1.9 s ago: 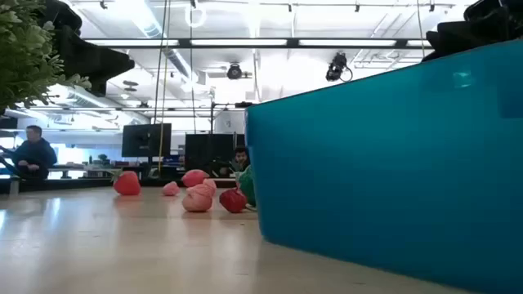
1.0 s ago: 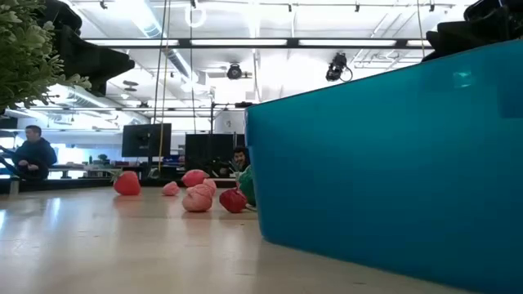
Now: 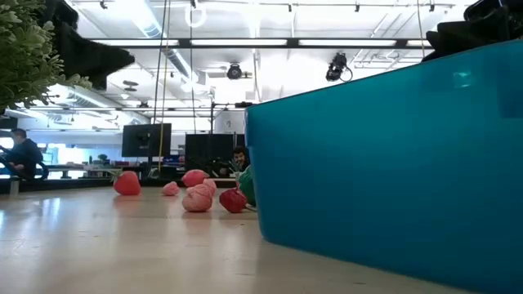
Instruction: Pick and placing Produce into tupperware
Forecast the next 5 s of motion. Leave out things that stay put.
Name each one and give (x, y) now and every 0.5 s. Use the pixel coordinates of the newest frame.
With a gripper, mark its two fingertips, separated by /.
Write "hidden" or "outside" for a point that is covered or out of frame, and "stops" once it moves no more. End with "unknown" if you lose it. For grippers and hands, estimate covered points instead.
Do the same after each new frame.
pinkish-red oval toy fruit: (195, 179) (195, 179) (195, 179) (195, 179) (195, 179) (195, 179) (195, 179) (195, 179) (195, 179) (195, 179) (182, 179)
robot's left gripper: (135, 58)/(131, 54) (135, 50)/(131, 48) (132, 19)/(130, 17) outside outside (165, 9)/(168, 15) (185, 72)/(184, 78) (193, 127)/(192, 128) (197, 144)/(194, 147) (193, 153)/(191, 157) (199, 171)/(195, 178)
robot's right gripper: (438, 27)/(428, 35) (438, 28)/(428, 35) (438, 27)/(428, 35) (438, 27)/(428, 35) (422, 23)/(415, 29) (403, 19)/(396, 26) (327, 48)/(330, 52) (315, 90)/(322, 90) (317, 88)/(323, 89) (315, 83)/(321, 84) (314, 81)/(321, 82)

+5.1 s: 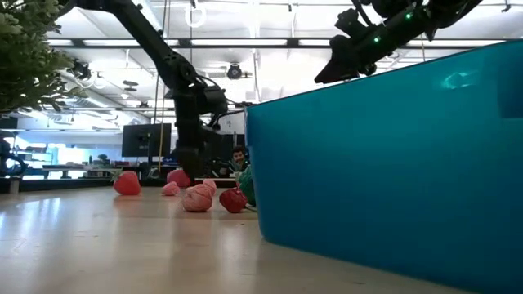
pinkish-red oval toy fruit: (179, 179) (159, 178) (154, 178) (154, 178) (155, 178) (155, 178) (154, 178) (154, 178) (156, 178) (158, 178) (160, 179)
robot's left gripper: (196, 171)/(192, 178) (195, 171)/(194, 178) (200, 166)/(201, 175) (183, 169)/(185, 177) (168, 168)/(169, 175) (165, 152)/(167, 158) (149, 158)/(153, 162) (141, 165)/(144, 170) (148, 165)/(149, 170) (153, 165)/(151, 170) (153, 172)/(152, 178)
robot's right gripper: (314, 81)/(321, 82) (317, 87)/(324, 88) (319, 91)/(326, 92) (319, 91)/(326, 92) (321, 94)/(328, 95) (323, 97)/(330, 98) (327, 102)/(334, 103) stops

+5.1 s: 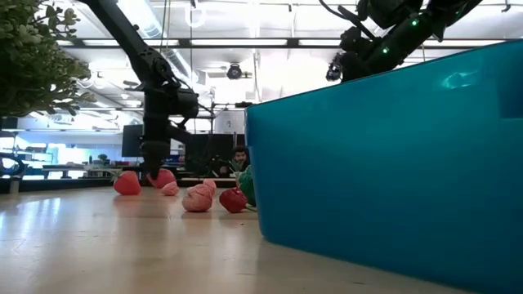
pinkish-red oval toy fruit: (161, 179) (160, 179) (158, 179) (159, 179) (173, 166) (216, 119) (276, 50) (335, 37) (392, 87) hidden hidden
teal plastic tub: (396, 167) (396, 167) (396, 167) (396, 167) (396, 167) (396, 167) (396, 167) (396, 167) (393, 160) (383, 146) (391, 172)
robot's left gripper: (155, 172)/(155, 177) (156, 171)/(158, 177) (156, 176)/(159, 181) (155, 183)/(158, 188) (167, 169)/(171, 173) (220, 144)/(223, 140) (289, 67)/(283, 49) (350, 74)/(352, 49) (400, 134)/(416, 113) (377, 170)/(394, 143) (373, 146)/(385, 118)

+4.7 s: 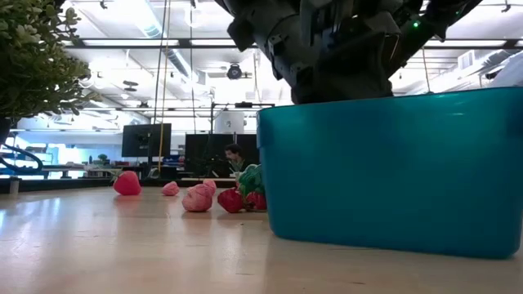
robot's left gripper: (379, 163)/(395, 134) (356, 123)/(366, 96) (257, 61)/(258, 63) (192, 30)/(197, 32) (188, 37)/(191, 38) (178, 41)/(182, 43) stops
robot's right gripper: (332, 108)/(339, 109) (333, 109)/(339, 110) (332, 108)/(339, 110) (299, 99)/(302, 100) (254, 125)/(258, 126) (230, 149)/(236, 148) (229, 161)/(237, 162) (226, 158)/(237, 161) (225, 147)/(235, 153) (225, 134)/(236, 141) (228, 146)/(238, 153)

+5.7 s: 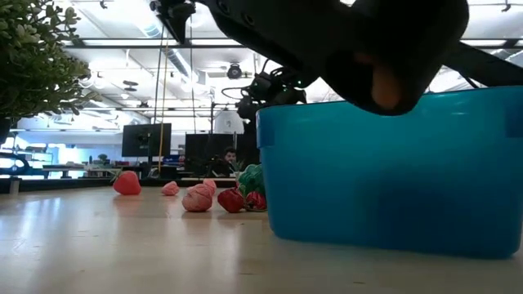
robot's left gripper: (179, 40)/(184, 43) (180, 40)/(185, 42) (180, 40)/(185, 42) (180, 40)/(185, 42) (186, 41)/(192, 41) (191, 43)/(194, 40) (231, 94)/(232, 92) (229, 150)/(230, 151) (231, 162)/(232, 165) (233, 162)/(236, 165) (236, 173)/(237, 177)
robot's right gripper: (236, 153)/(241, 158) (241, 161)/(241, 161) (250, 166)/(247, 163) (251, 168)/(246, 162) (265, 118)/(265, 116) (308, 48)/(307, 53) (342, 61)/(340, 66) (339, 49)/(337, 54) stops

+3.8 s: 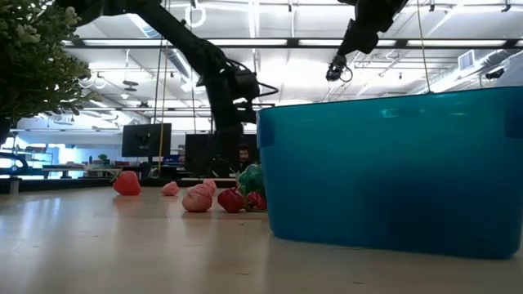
robot's left gripper: (237, 160)/(238, 164) (233, 162)/(235, 165) (234, 167)/(236, 170) (236, 174)/(237, 178) (235, 175)/(241, 177) (245, 172)/(253, 174) (240, 177)/(248, 179) (241, 182)/(249, 184) (243, 181)/(250, 183) (249, 173)/(255, 174) (269, 133)/(272, 126)

